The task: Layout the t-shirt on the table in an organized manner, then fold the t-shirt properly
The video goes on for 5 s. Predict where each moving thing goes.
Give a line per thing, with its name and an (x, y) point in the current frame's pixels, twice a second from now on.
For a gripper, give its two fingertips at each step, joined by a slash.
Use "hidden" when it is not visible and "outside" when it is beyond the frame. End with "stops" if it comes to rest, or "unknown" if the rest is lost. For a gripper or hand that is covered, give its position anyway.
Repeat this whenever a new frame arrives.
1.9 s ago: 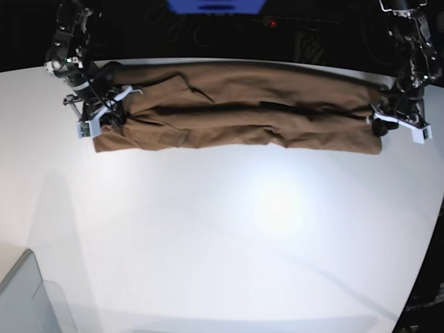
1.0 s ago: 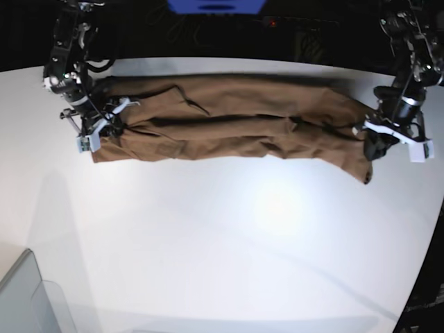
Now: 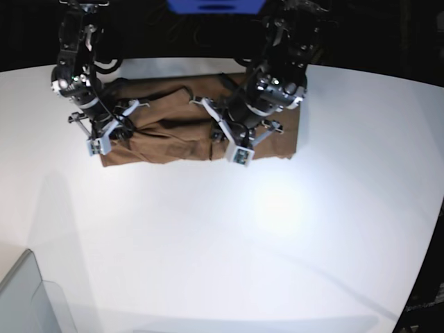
brown t-shirt: (201, 119) (201, 119) (197, 118) (196, 119) (196, 119) (203, 121) (213, 122) (228, 121) (238, 119) (249, 119) (258, 121)
robot's left gripper: (214, 135)/(212, 135) (203, 147)/(180, 135) (265, 141)/(243, 134) (263, 138)/(241, 132) (263, 139)/(242, 132) (279, 164)/(256, 159) (311, 120)/(311, 120) (299, 137)/(299, 137) (291, 141)/(291, 141) (317, 135)/(317, 135) (332, 120)/(332, 120)
robot's right gripper: (129, 129)/(128, 129) (129, 129)/(129, 129) (117, 130)/(96, 132) (119, 133)/(93, 133) (117, 130)/(114, 129) (117, 147)/(114, 147) (141, 143)/(138, 144) (209, 133)/(206, 135) (268, 114)/(265, 116) (285, 112)/(283, 114) (284, 123)/(281, 125)

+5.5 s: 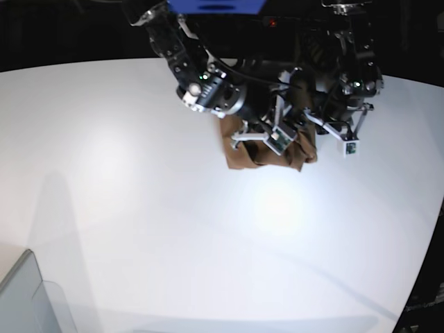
brown t-shirt: (268, 123) (274, 117) (275, 116) (275, 116) (275, 116) (275, 116) (275, 116) (271, 115) (233, 136) (189, 155) (171, 159)
robot's left gripper: (315, 126)/(315, 126) (328, 108)/(327, 108) (341, 116)/(341, 116) (361, 107)/(361, 107) (341, 99)/(328, 101) (339, 107)/(306, 116) (323, 111)/(294, 123) (298, 114)/(293, 116) (255, 154)/(251, 151) (175, 185)/(174, 180) (161, 174)/(162, 168)
robot's right gripper: (307, 119)/(305, 122) (312, 113)/(310, 115) (300, 107)/(298, 109) (325, 98)/(308, 120) (263, 140)/(239, 161) (258, 134)/(235, 154) (254, 117)/(232, 138) (247, 116)/(225, 137) (154, 159)/(128, 168) (61, 150)/(36, 148) (47, 141)/(24, 137)

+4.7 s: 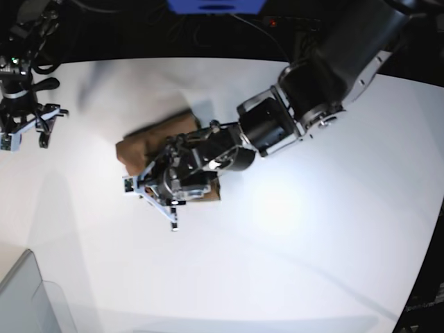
brown t-shirt: (171, 158) (171, 160) (169, 146) (168, 146) (166, 149) (166, 149) (166, 149) (166, 149) (166, 149) (166, 149) (162, 156)
robot's left gripper: (163, 183)/(163, 178) (162, 170)/(164, 165) (143, 176)/(153, 151) (126, 226)/(136, 196) (149, 193)/(150, 189) (181, 154)/(181, 154) (190, 157)/(190, 157) (191, 143)/(191, 143) (194, 136)/(194, 136) (206, 132)/(206, 132) (198, 151)/(199, 151)
robot's right gripper: (47, 143)/(23, 140) (49, 140)/(25, 136) (49, 139)/(26, 135) (51, 137)/(28, 133) (51, 145)/(27, 140) (55, 142)/(32, 136) (54, 147)/(32, 142) (54, 151)/(32, 145) (55, 156)/(32, 151) (57, 153)/(35, 147) (57, 151)/(35, 146)

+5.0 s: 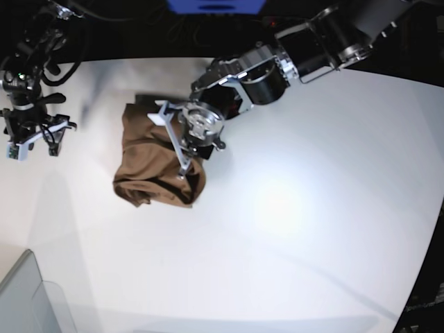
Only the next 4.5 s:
robot's left gripper: (199, 147)/(199, 147) (194, 174)/(194, 173) (194, 187)/(194, 186) (318, 184)/(318, 184) (357, 137)/(357, 137) (350, 74)/(349, 74) (337, 49)/(337, 49) (302, 8)/(302, 8) outside (288, 33)/(288, 33)
robot's right gripper: (57, 151)/(35, 146) (58, 147)/(36, 142) (84, 146)/(59, 147) (133, 147)/(121, 149) (134, 127)/(130, 128) (134, 137)/(129, 138) (116, 154)/(111, 156) (30, 50)/(29, 50) (77, 4)/(77, 4) outside

